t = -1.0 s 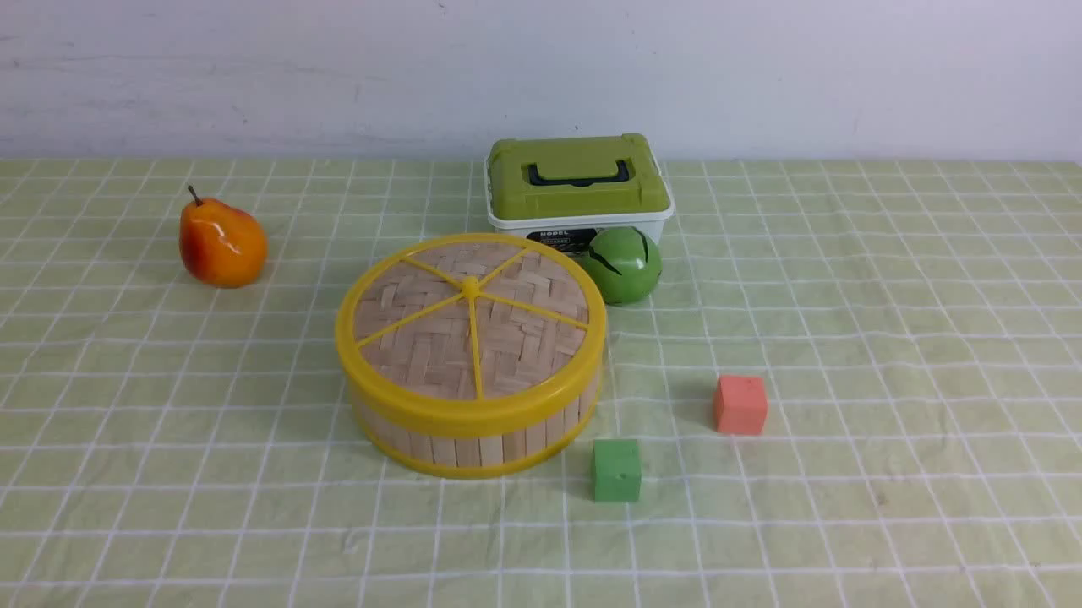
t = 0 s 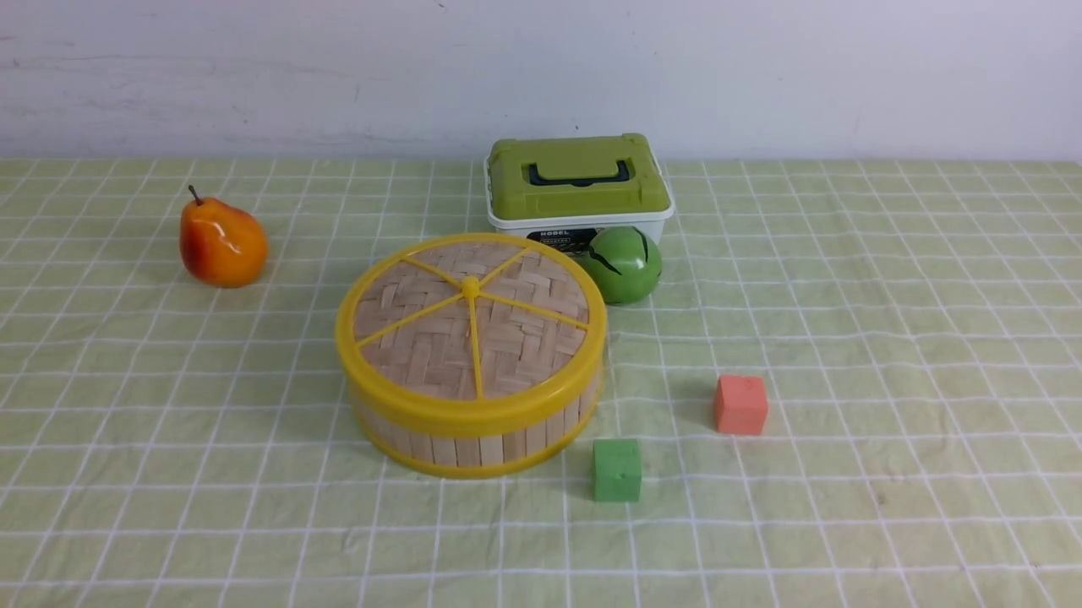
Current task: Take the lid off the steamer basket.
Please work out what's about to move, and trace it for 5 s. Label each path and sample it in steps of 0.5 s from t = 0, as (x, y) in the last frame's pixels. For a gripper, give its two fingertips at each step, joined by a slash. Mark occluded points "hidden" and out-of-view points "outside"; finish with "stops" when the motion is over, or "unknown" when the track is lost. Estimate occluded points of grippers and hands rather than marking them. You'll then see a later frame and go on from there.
yellow-rimmed woven steamer lid: (472, 328) (472, 328) (472, 328) (472, 328) (472, 328) (472, 328) (472, 328) (472, 328) (472, 328) (378, 348) (260, 373)
robot's left gripper: outside outside outside outside outside (191, 290)/(191, 290) (425, 256)/(426, 257) (442, 279)/(493, 289) (465, 286)/(479, 288) (378, 98)/(396, 101) (145, 288)/(164, 287)

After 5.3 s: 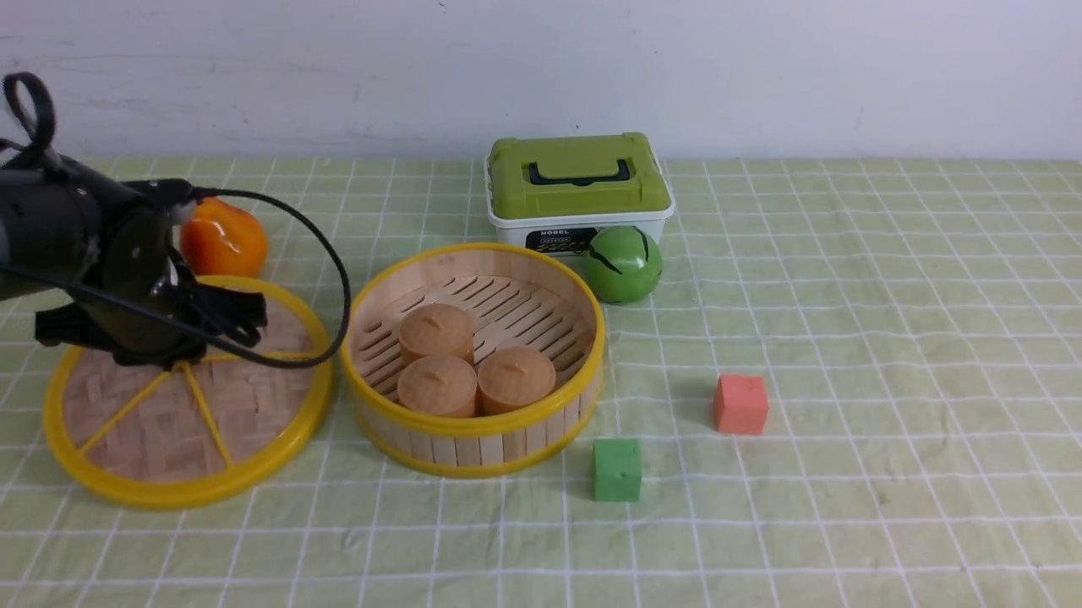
yellow-rimmed woven steamer lid: (189, 388) (209, 396) stops
robot's left gripper: (175, 352)/(192, 351) (143, 303)/(208, 296) outside outside (4, 572)/(4, 572) outside outside stops

